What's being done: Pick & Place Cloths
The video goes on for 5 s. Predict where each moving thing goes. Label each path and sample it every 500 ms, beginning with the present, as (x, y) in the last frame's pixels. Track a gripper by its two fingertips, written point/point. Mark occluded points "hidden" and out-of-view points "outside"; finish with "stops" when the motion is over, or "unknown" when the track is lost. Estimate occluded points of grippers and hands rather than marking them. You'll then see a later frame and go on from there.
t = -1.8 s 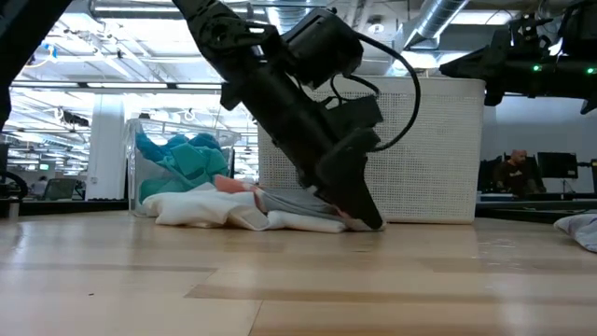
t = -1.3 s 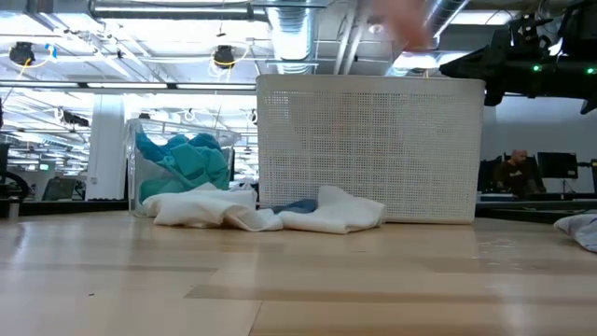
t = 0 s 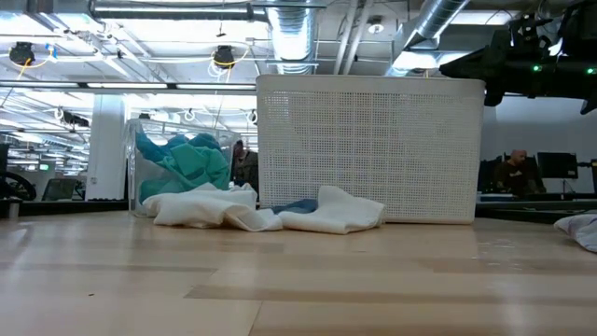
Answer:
large white cloth: (212, 208) (212, 208) (212, 208) (212, 208) (212, 208) (211, 208) (211, 207) (210, 206) (259, 75) (207, 77) (168, 81)
blue cloth with tag: (285, 209) (285, 209) (285, 209) (285, 209) (285, 209) (285, 209) (285, 209) (285, 209) (259, 214) (257, 216) (255, 218)
robot's left gripper: outside outside outside outside (235, 70)/(249, 60) (259, 158)/(264, 159) (243, 225)/(242, 232) (240, 216)/(240, 215) outside outside (203, 24)/(203, 24)

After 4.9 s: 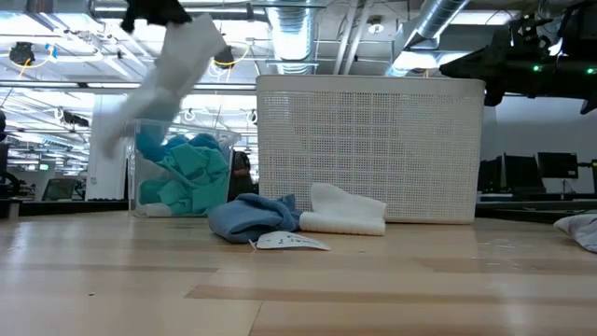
large white cloth: (166, 79) (176, 89) (176, 114) (175, 133) (179, 130) stops
robot's left gripper: (195, 25)/(195, 25) (208, 10)/(208, 10) (180, 89)/(180, 89) (188, 136)/(191, 135) (196, 105)/(210, 97) (229, 35)/(229, 5) (264, 113)/(264, 97) (269, 224)/(279, 229) (265, 237)/(266, 237) outside outside

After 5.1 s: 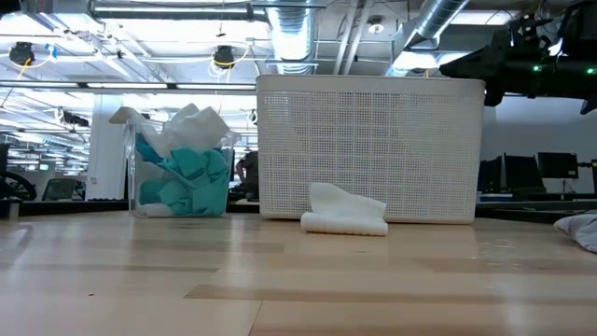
small white ribbed cloth: (343, 212) (343, 212) (343, 212) (343, 212) (343, 212) (343, 212) hidden hidden hidden (3, 97) hidden
robot's left gripper: outside outside outside outside (311, 111)/(328, 95) (336, 187)/(354, 191) (318, 253)/(327, 255) (302, 17)/(302, 17) outside outside outside

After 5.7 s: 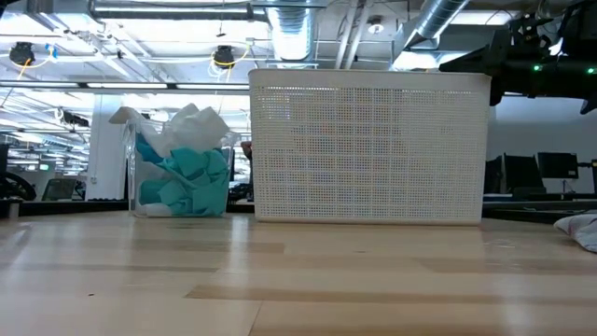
robot's right gripper: (441, 68)/(441, 69) (441, 68)/(441, 69) (441, 68)/(441, 69) (441, 68)/(441, 69) (454, 45)/(452, 49) outside (503, 26)/(506, 36) outside outside outside outside

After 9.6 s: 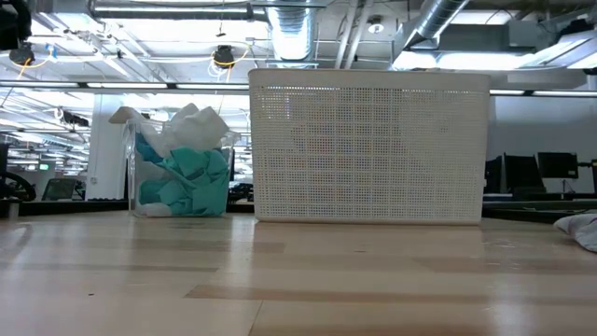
white striped sock: hidden hidden (478, 170) (388, 71) (309, 10) (266, 6) (273, 6) (293, 13) hidden hidden hidden
robot's right gripper: outside outside (500, 111)/(500, 111) outside outside outside outside outside outside outside (555, 30)/(540, 61)

